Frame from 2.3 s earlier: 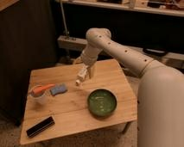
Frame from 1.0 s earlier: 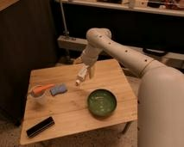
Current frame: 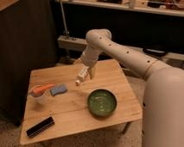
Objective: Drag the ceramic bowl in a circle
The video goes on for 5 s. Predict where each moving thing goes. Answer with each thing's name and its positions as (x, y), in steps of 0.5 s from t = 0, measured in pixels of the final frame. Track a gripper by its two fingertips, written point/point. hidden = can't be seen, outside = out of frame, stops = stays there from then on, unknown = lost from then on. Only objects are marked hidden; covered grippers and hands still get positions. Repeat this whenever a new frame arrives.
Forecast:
green ceramic bowl: (102, 103) (102, 103) (102, 103) (102, 103) (102, 103) (102, 103) (102, 103) (102, 103) (102, 103) (102, 103) (95, 99)
robot's right gripper: (90, 79)/(75, 68) (104, 86)/(87, 76) (107, 88)/(90, 77) (117, 95)/(101, 83) (126, 104)/(110, 94) (125, 104)/(110, 94) (122, 108)/(106, 99) (117, 109)/(105, 104) (116, 112)/(104, 107) (113, 111)/(107, 108) (107, 102)/(105, 101)

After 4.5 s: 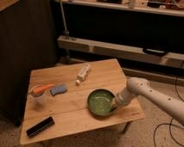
green ceramic bowl: (102, 103) (95, 99) (91, 96) (98, 96) (102, 97) (95, 102) (88, 108) (87, 105) (97, 91) (107, 94) (106, 105)
robot's right gripper: (113, 111)/(107, 108) (107, 102)/(105, 101) (101, 97)/(100, 97) (112, 97)/(111, 97) (114, 101)/(113, 101) (107, 119)/(106, 119) (97, 115)/(96, 115) (99, 101)/(98, 101) (107, 92)/(106, 91) (123, 97)/(121, 96) (121, 110)/(119, 110)

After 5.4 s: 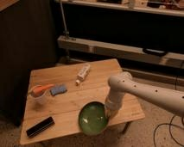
green ceramic bowl: (94, 118) (85, 112) (82, 101) (93, 93) (107, 90) (105, 101) (90, 116) (80, 116) (77, 106) (87, 92) (105, 87)
robot's right gripper: (106, 118)/(105, 118) (92, 115)/(91, 115) (95, 100)/(94, 100) (104, 90)/(103, 89) (121, 92)/(120, 92) (119, 106)/(118, 105) (107, 119)/(106, 119) (91, 119)/(89, 119) (91, 105)/(89, 105) (100, 92)/(99, 92) (118, 90)/(117, 90)

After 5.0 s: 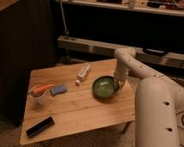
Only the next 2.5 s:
green ceramic bowl: (105, 87) (110, 91) (108, 102) (95, 119) (82, 117) (74, 116)
robot's right gripper: (118, 90)/(117, 90) (122, 95)/(121, 95) (121, 105)/(120, 105) (110, 120)/(108, 119) (92, 120)/(91, 120) (89, 106)/(88, 106)

